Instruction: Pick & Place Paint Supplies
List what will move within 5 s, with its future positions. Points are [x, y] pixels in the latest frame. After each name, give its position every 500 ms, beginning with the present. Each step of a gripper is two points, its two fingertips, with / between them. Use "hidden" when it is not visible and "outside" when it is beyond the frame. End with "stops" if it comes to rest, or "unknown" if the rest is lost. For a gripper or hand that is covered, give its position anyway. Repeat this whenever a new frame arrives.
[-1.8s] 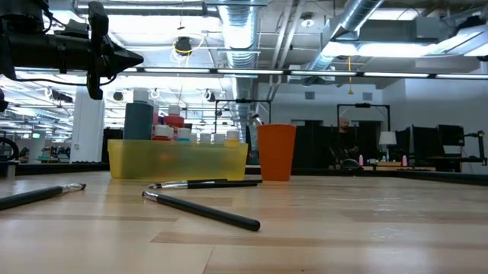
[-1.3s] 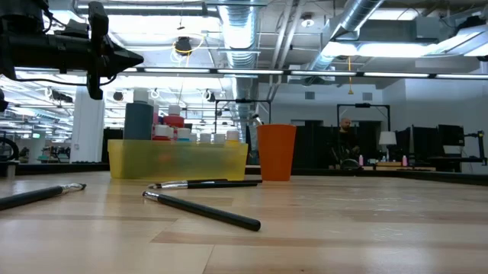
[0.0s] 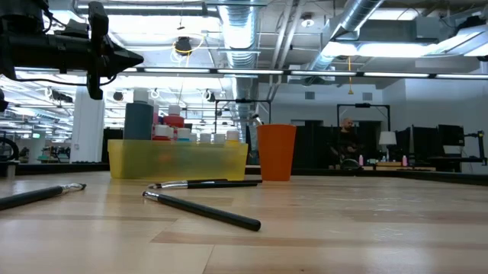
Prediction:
black-handled paintbrush: hidden [414, 153] [338, 92] [319, 97] [305, 102] [297, 98] [290, 92] [289, 91] [295, 96] [302, 101] [302, 111]
robot's right gripper: outside outside [391, 84]/[391, 84] [351, 91]/[351, 91] [342, 88]/[342, 88] [318, 95]/[318, 95] [319, 84]/[319, 84] [310, 64]/[310, 64] [312, 65]/[312, 65] [319, 83]/[319, 83] [316, 82]/[316, 82]

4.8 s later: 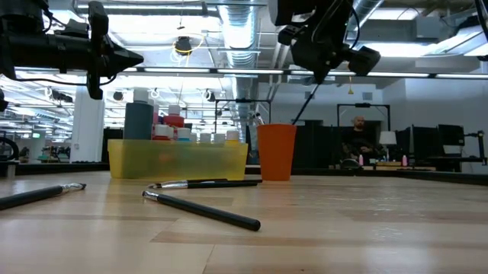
black-handled paintbrush: [306, 104] [297, 122] [288, 139] [283, 149] stops
black-handled paintbrush: [201, 211] [201, 211] [201, 211] [201, 211] [201, 211] [201, 211] [201, 211] [201, 211] [196, 214] [183, 221] [191, 220]
robot's right gripper: [318, 83]/[318, 83] [311, 83]/[310, 83] [305, 68]/[296, 62] outside/[275, 8] [194, 75]/[211, 88] [155, 154]/[176, 156] [136, 148]/[158, 152] [129, 192]/[153, 191] [159, 208]/[162, 207] [166, 163]/[166, 163] [268, 144]/[273, 143]

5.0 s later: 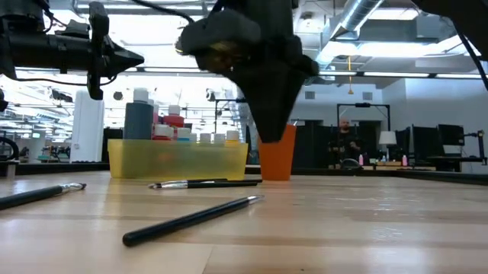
black-handled paintbrush: [191, 220] [192, 219] [185, 219] [179, 221] [153, 222] [146, 222] [144, 223] [186, 207] [235, 143] [269, 80] hidden
robot's right gripper: [268, 144]/[273, 143] [244, 143]/[273, 146] [222, 148]/[254, 151] [226, 191]/[263, 190] [209, 188]/[246, 190] [183, 198]/[212, 201] [197, 204]/[211, 206] [208, 202]/[208, 202] [215, 119]/[215, 119] [259, 51]/[259, 51] [279, 23]/[279, 23]

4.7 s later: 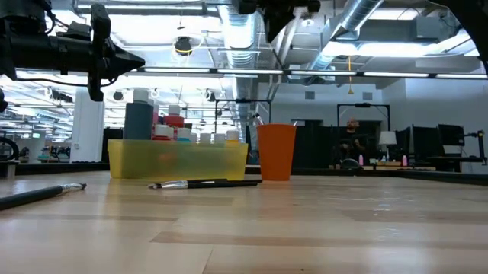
black-handled paintbrush: [279, 64] hidden hidden [287, 58] [280, 108] [279, 136] [279, 149] stops
robot's right gripper: [268, 41]/[268, 41] outside outside [294, 33]/[294, 33] [279, 82]/[279, 82] [276, 90]/[280, 91] [229, 44]/[236, 50] [171, 85]/[173, 87] [182, 153]/[178, 152] [145, 142]/[144, 141] [147, 169]/[146, 167]

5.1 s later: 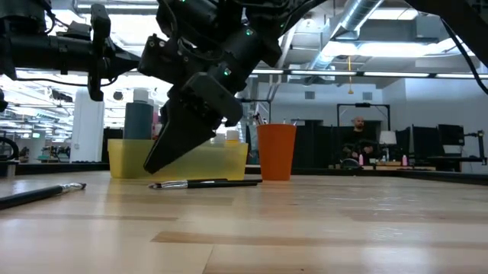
black-handled paintbrush: [204, 185] [204, 185] [206, 185] [215, 184] [202, 161] [175, 110] [211, 74] [238, 87] [257, 111] [277, 136] [284, 146]
robot's right gripper: [147, 170]/[146, 167] [152, 185]/[151, 182] [157, 191]/[157, 188] [157, 190]/[157, 190] [146, 128]/[146, 128] [166, 59]/[166, 59] [210, 31]/[210, 31] [260, 31]/[260, 31] [272, 76]/[272, 76] [278, 93]/[279, 93] [250, 52]/[255, 58]

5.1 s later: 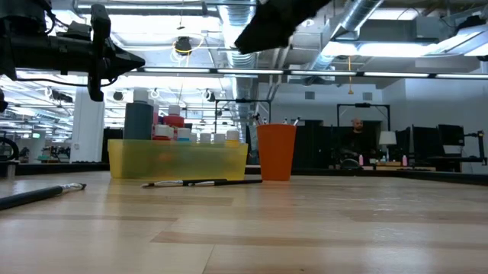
robot's right gripper: [236, 47]/[241, 53] [192, 119]/[188, 117] [183, 170]/[177, 165] [188, 175]/[182, 171] [197, 186]/[190, 182] [188, 182]/[182, 178] [188, 195]/[183, 191] [190, 195]/[190, 194] [181, 115]/[181, 115] [184, 86]/[184, 87] [166, 162]/[168, 161]

